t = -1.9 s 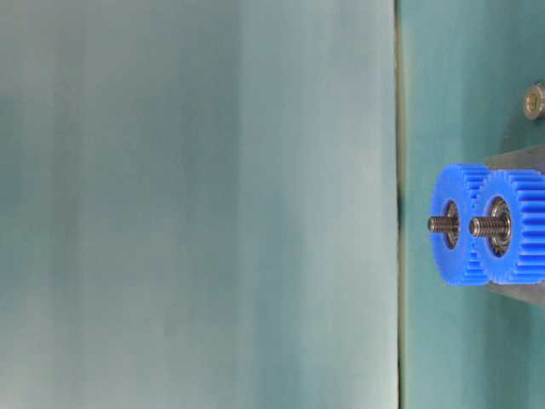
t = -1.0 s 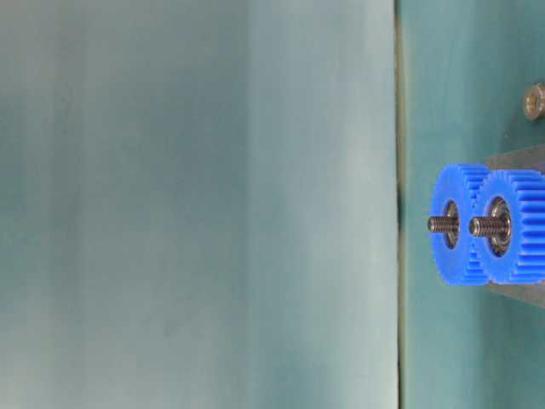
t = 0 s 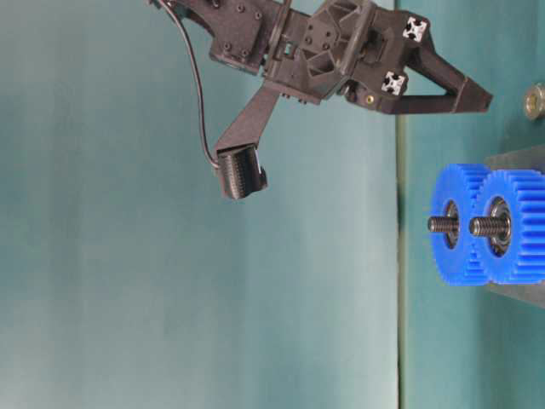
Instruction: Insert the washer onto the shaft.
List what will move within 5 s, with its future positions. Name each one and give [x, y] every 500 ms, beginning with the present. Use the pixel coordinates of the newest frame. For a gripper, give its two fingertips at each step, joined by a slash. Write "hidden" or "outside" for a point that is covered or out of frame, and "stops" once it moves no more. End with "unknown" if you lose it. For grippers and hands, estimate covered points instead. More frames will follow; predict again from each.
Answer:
metal washer: [535, 101] [535, 101] [535, 101] [530, 100] [520, 98] [509, 96] [475, 142] [435, 197] [418, 227] [429, 225] [433, 225]
robot's right gripper: [508, 115]/[501, 114] [536, 120]/[494, 121] outside/[526, 113] outside/[537, 111] outside outside/[532, 99] [461, 148]/[447, 147] [431, 213]/[418, 209] [459, 232]/[443, 228] [461, 236]/[445, 231] [464, 233]/[448, 229]

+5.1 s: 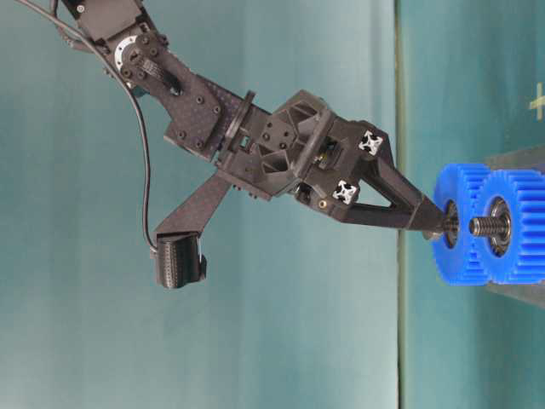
metal washer: [433, 225] [445, 224] [450, 224] stops
robot's right gripper: [464, 234]/[447, 229] [471, 237]/[435, 225] [428, 170]/[402, 166] outside/[531, 89] outside outside outside outside outside [481, 185]/[464, 184] [501, 238]/[482, 233]

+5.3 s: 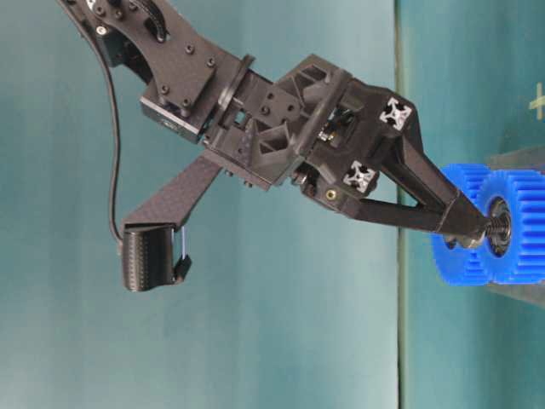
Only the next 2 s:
metal washer: [473, 229] [475, 228] [481, 228] [499, 227] [499, 227]
robot's right gripper: [507, 238]/[487, 233] [510, 236]/[490, 231] [513, 235]/[493, 230] [519, 242]/[473, 228] [444, 193]/[412, 188]

